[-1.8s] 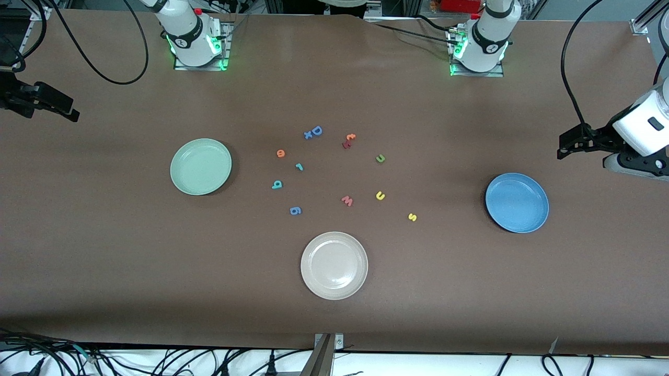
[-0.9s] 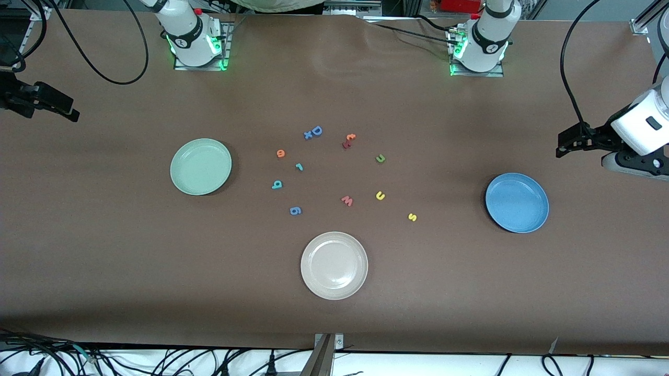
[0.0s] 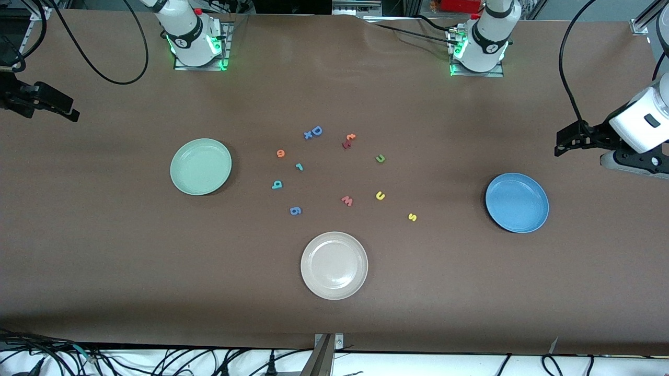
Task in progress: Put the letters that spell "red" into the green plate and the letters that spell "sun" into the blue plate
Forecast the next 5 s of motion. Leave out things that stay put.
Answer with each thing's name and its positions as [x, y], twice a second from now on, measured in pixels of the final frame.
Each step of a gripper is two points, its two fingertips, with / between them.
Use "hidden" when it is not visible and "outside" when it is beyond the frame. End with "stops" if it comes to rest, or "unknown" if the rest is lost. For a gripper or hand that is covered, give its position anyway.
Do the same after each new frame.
robot's left gripper: [557, 152]/[599, 160] [557, 149]/[598, 157] [549, 148]/[590, 157] [549, 148]/[590, 157] [511, 152]/[548, 164] [458, 185]/[489, 197] [419, 189]/[446, 203] [407, 201]/[432, 214] [405, 204]/[428, 216] [400, 207]/[422, 217] [404, 211]/[419, 218]
robot's right gripper: [35, 115]/[77, 119] [35, 115]/[77, 119] [40, 117]/[81, 120] [59, 117]/[99, 119] [145, 145]/[181, 141] [226, 165]/[257, 168] [256, 168]/[280, 179] [263, 176]/[283, 190] [268, 186]/[285, 202] [266, 181]/[282, 196] [270, 177]/[284, 192]

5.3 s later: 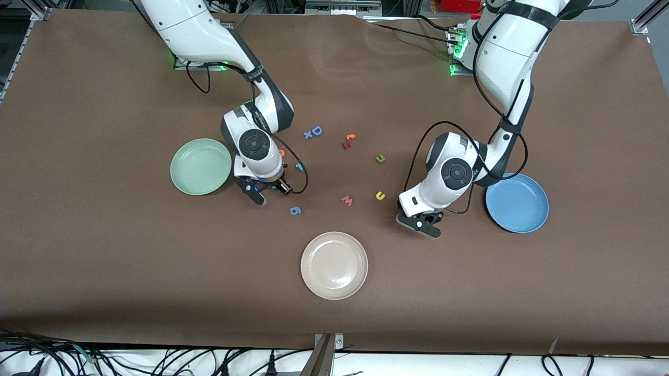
robot's left gripper: [404, 212]/[417, 218] [405, 214]/[413, 218] [428, 223]/[436, 227] [472, 214]/[480, 219] [499, 207]/[506, 212] [497, 203]/[506, 210] [492, 202]/[512, 217] [458, 198]/[481, 214] [418, 197]/[441, 211] [395, 198]/[416, 216] [384, 194]/[402, 215]
robot's right gripper: [272, 179]/[283, 190] [275, 182]/[281, 188] [260, 177]/[266, 183] [219, 165]/[227, 169] [208, 155]/[216, 159] [200, 152]/[223, 162] [241, 146]/[264, 159] [262, 145]/[280, 160] [272, 143]/[289, 157] [275, 148]/[287, 158] [276, 149]/[285, 157]

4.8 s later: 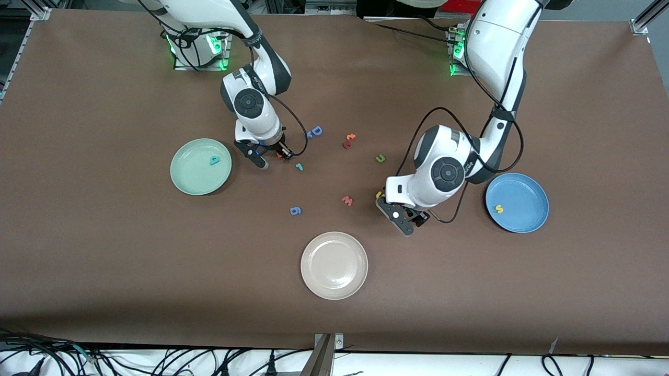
orange letter e: [280, 154] [280, 154] hidden hidden hidden hidden hidden hidden [191, 163] stops
robot's left gripper: [389, 197]/[408, 218] [377, 190]/[396, 210] [379, 190]/[398, 209] [376, 188]/[396, 205] [373, 189]/[393, 205] [376, 192]/[390, 205] [379, 197]/[387, 204] [391, 205]/[398, 212] [441, 221]/[448, 229] [481, 215]/[487, 223] [505, 211]/[511, 219]
robot's right gripper: [276, 149]/[286, 158] [278, 151]/[284, 156] [270, 153]/[276, 158] [219, 160]/[227, 163] [188, 159]/[195, 162] [179, 156]/[198, 164] [198, 156]/[226, 162] [240, 157]/[269, 156] [262, 171]/[290, 168] [289, 166]/[304, 165] [290, 168]/[305, 167]

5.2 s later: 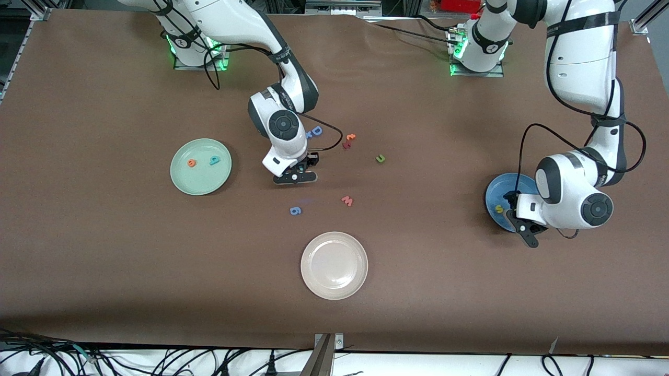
robot's left gripper: [510, 208]/[515, 216] [507, 202]/[519, 218] [485, 200]/[498, 216] [432, 190]/[451, 203] [411, 174]/[437, 183] [417, 163]/[443, 171] [401, 153]/[427, 164] [385, 155]/[409, 164] [385, 155]/[407, 168] [375, 149]/[395, 165] [375, 152]/[393, 168]
robot's right gripper: [290, 168]/[305, 167] [295, 168]/[303, 167] [296, 168]/[301, 168] [274, 174]/[280, 174] [223, 177]/[229, 176] [196, 172]/[201, 171] [193, 173]/[198, 172] [196, 172]/[201, 172] [196, 173]/[206, 172] [191, 177]/[211, 175] [177, 178]/[206, 174]

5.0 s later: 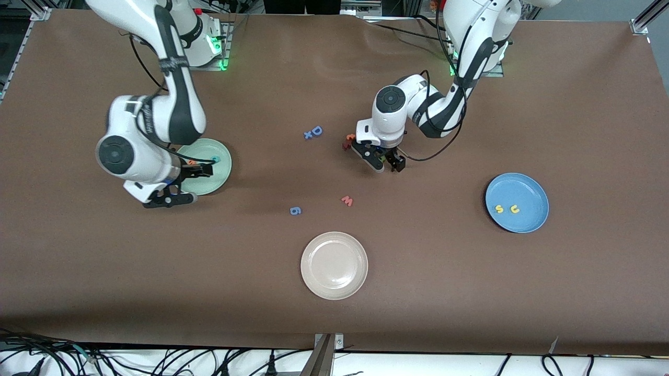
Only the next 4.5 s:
green letter n: [380, 159] [380, 159] [380, 159] hidden hidden hidden hidden [503, 198] stops
robot's left gripper: [375, 152]/[393, 168] [374, 152]/[391, 168] [376, 156]/[386, 167] [381, 162]/[387, 169] [416, 183]/[422, 188] [480, 192]/[486, 198] [505, 187]/[513, 195] [510, 191]/[525, 206] [522, 185]/[550, 202] [543, 165]/[580, 178]
robot's right gripper: [176, 177]/[206, 174] [143, 160]/[177, 155] [101, 139]/[140, 133] [97, 144]/[136, 136] [84, 135]/[123, 129] [79, 135]/[118, 130] [80, 135]/[119, 130] [76, 135]/[115, 131] [53, 125]/[95, 122] [46, 123]/[89, 120]

